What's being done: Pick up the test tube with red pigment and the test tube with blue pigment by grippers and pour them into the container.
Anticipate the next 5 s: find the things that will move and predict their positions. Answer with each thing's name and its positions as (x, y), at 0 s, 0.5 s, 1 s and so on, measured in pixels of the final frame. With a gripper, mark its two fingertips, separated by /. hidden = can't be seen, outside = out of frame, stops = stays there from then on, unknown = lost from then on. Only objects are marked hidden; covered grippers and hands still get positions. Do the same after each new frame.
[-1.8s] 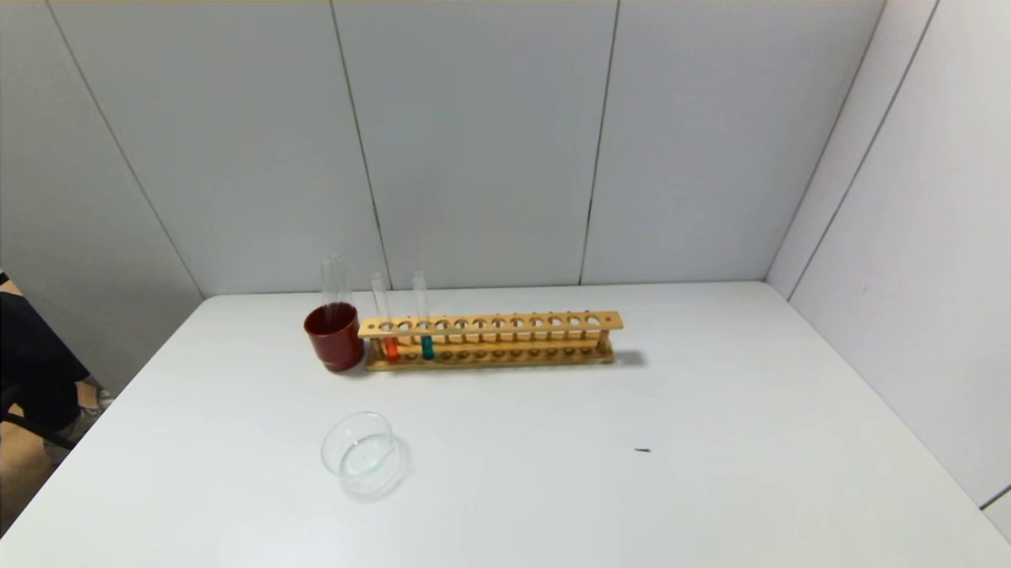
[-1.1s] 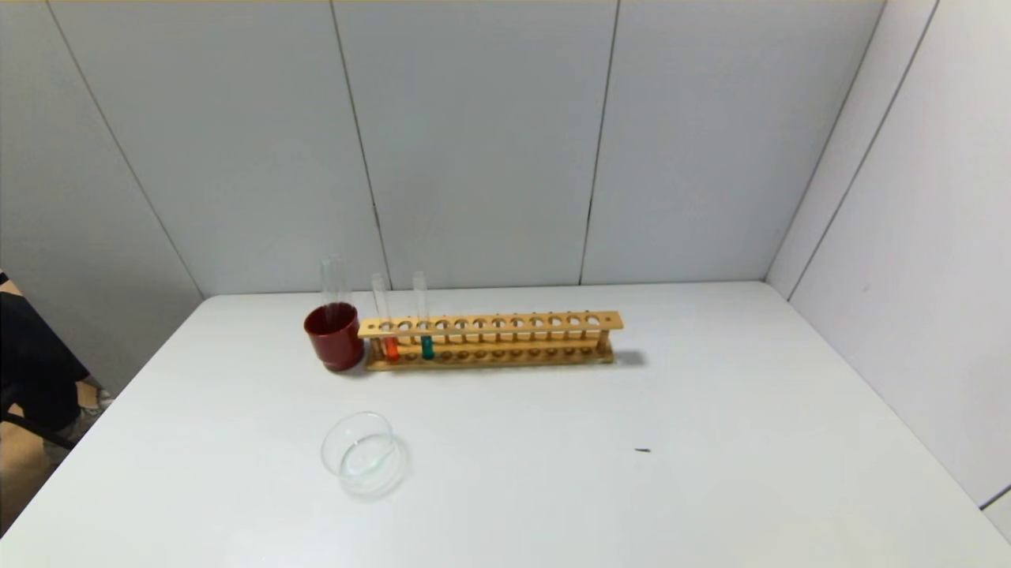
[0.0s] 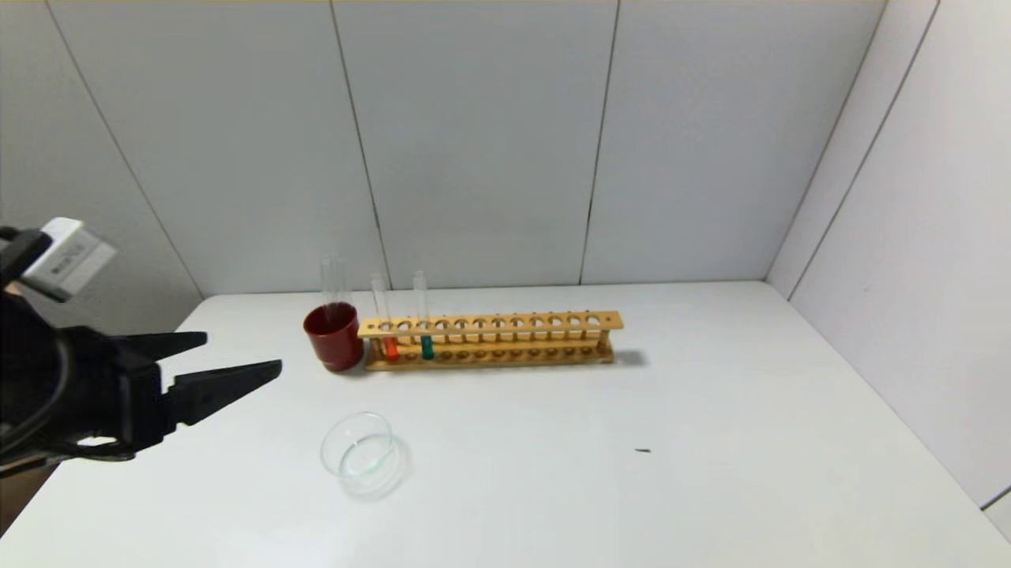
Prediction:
test tube with red pigment: (384, 317) (384, 317) (384, 317) (384, 317) (384, 317) (384, 317) (378, 297) (359, 264) (303, 264) (258, 299) (252, 351)
robot's left gripper: (208, 330)/(278, 353) (310, 322)/(368, 335) (341, 306)/(395, 314) (350, 297)/(402, 303) (363, 296)/(413, 302) (376, 302)/(399, 305) (383, 292)/(391, 294) (366, 245)/(375, 247) (305, 242)/(315, 249) (262, 284)/(268, 296) (266, 341)/(267, 355)

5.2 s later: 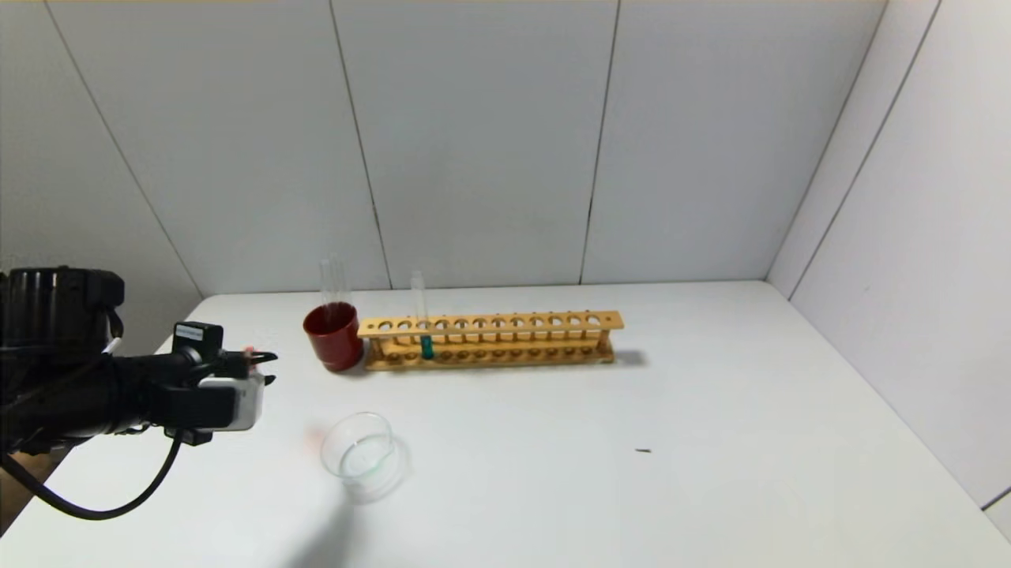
test tube with red pigment: (253, 376) (271, 382) (287, 387) (298, 382) (312, 375) (316, 370) (317, 366) (316, 366) (317, 365) (322, 360) (318, 353)
robot's left gripper: (269, 359)/(268, 372) (282, 365)/(278, 377) (294, 374)/(290, 386) (310, 369)/(304, 380) (323, 363)/(316, 373) (324, 363)/(316, 372) (329, 360)/(320, 368) (327, 359)/(318, 366) (328, 360)/(319, 367) (335, 356)/(325, 363) (332, 349)/(321, 355)

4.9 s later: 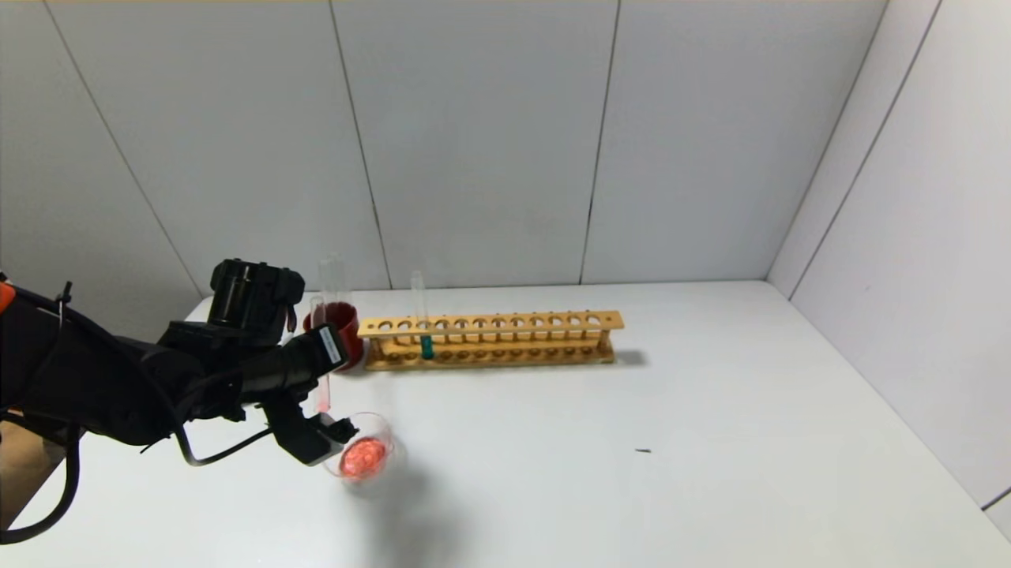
test tube with red pigment: (319, 353) (313, 348) (313, 346) (299, 328) (290, 277) (280, 256) (299, 265) (307, 293) (313, 314) stops
robot's left gripper: (333, 350)/(322, 356) (325, 345)/(314, 351) (325, 339)/(315, 345) (294, 301)/(291, 314) (284, 290)/(294, 300) (281, 242)/(293, 246) (304, 255)/(314, 256) (302, 277)/(311, 278) (307, 291)/(318, 292) (288, 283)/(334, 288) (278, 245)/(341, 254)

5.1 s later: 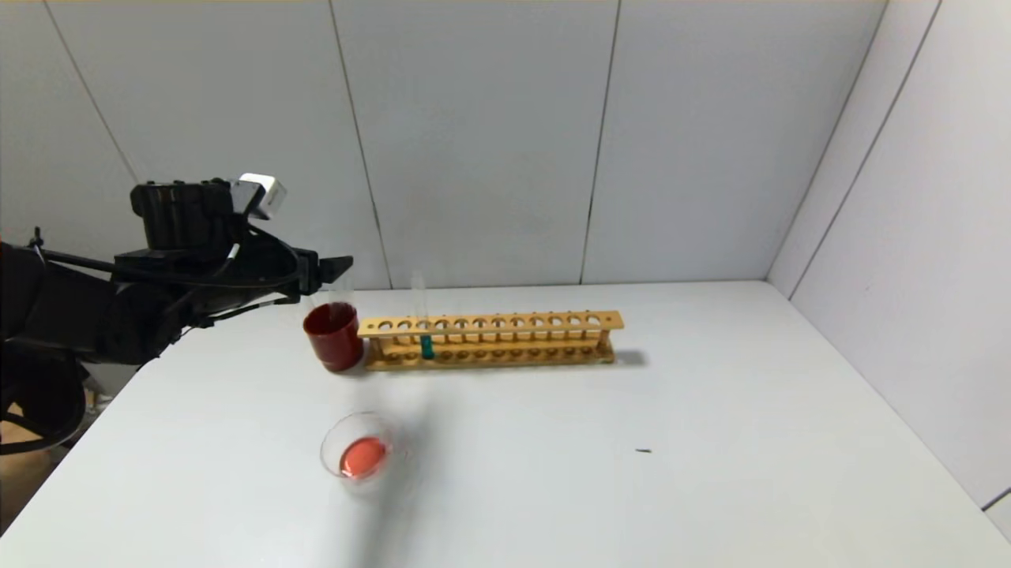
test tube with blue pigment: (423, 316) (423, 316) (423, 316) (423, 316) (423, 316) (422, 306) (420, 291) (410, 285) (390, 291) (371, 297) (339, 326)
robot's left gripper: (285, 243)/(348, 253) (344, 267)/(406, 284) (384, 284)/(443, 302) (406, 295)/(460, 311) (413, 302)/(459, 315) (428, 306)/(438, 308) (426, 289)/(434, 291) (417, 254)/(426, 257) (406, 224)/(415, 230) (376, 254)/(381, 265) (345, 327)/(347, 340)

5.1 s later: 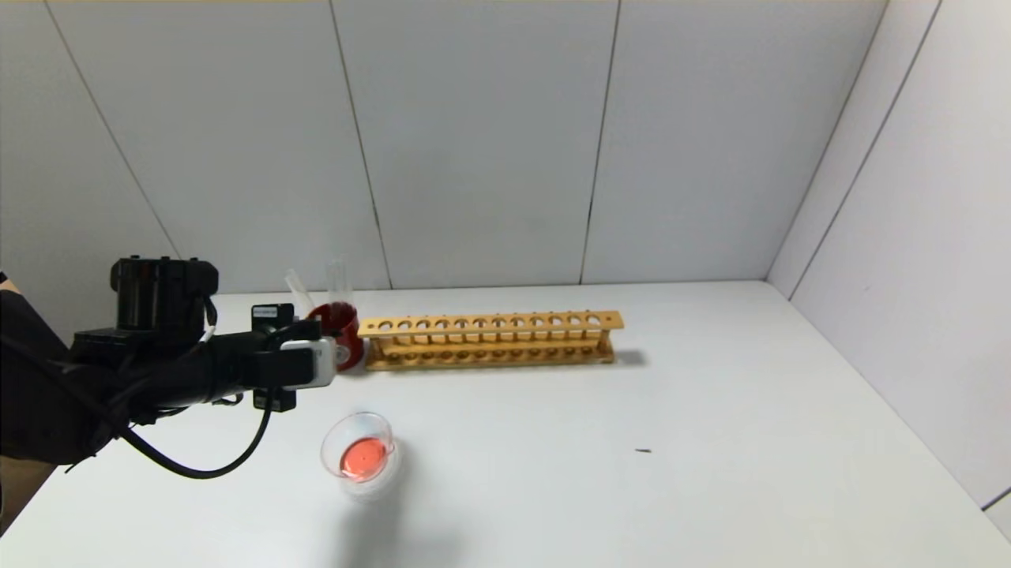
test tube with blue pigment: (327, 339) (302, 361) (304, 378) (297, 379) (300, 373) (312, 366) (314, 366) (313, 360) (313, 354) (317, 351) (313, 344)
robot's left gripper: (335, 334)/(336, 346) (318, 349)/(317, 361) (314, 366)/(311, 377) (312, 366)/(308, 376) (318, 367)/(313, 377) (326, 355)/(320, 364) (329, 354)/(323, 363) (327, 351)/(321, 359) (327, 344)/(320, 352) (332, 341)/(325, 348) (331, 333)/(324, 340)

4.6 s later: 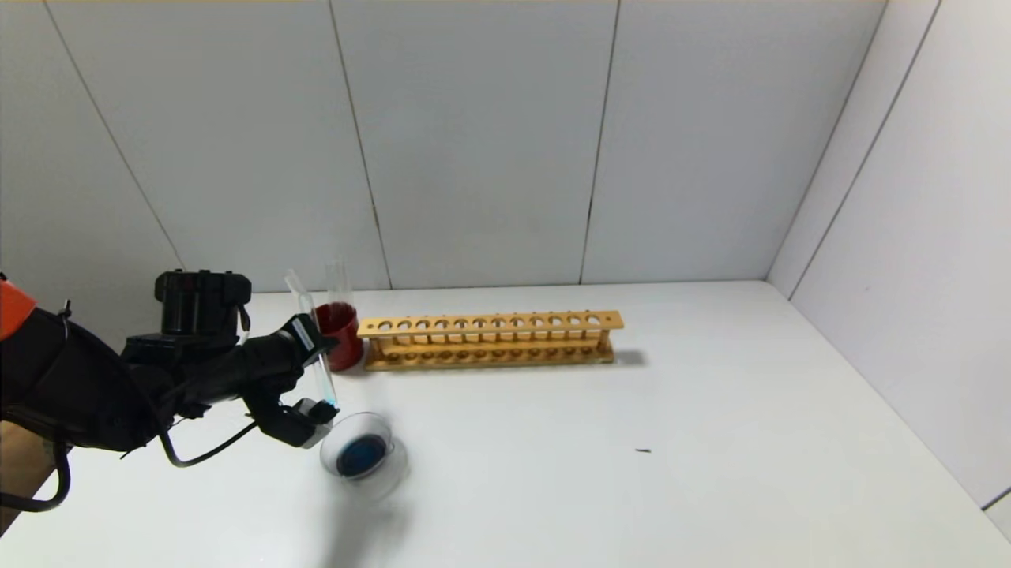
test tube with blue pigment: (318, 350) (312, 343) (306, 336) (310, 332) (321, 332) (310, 305) (292, 270) (277, 238) (294, 265) (310, 289) (315, 303)
robot's left gripper: (333, 340)/(326, 347) (331, 331)/(323, 337) (322, 320)/(314, 326) (324, 345)/(317, 352) (335, 323)/(332, 334) (311, 223)/(318, 234) (287, 188)/(298, 191) (284, 230)/(295, 231) (299, 258)/(309, 259) (315, 278)/(324, 279) (312, 282)/(332, 285)

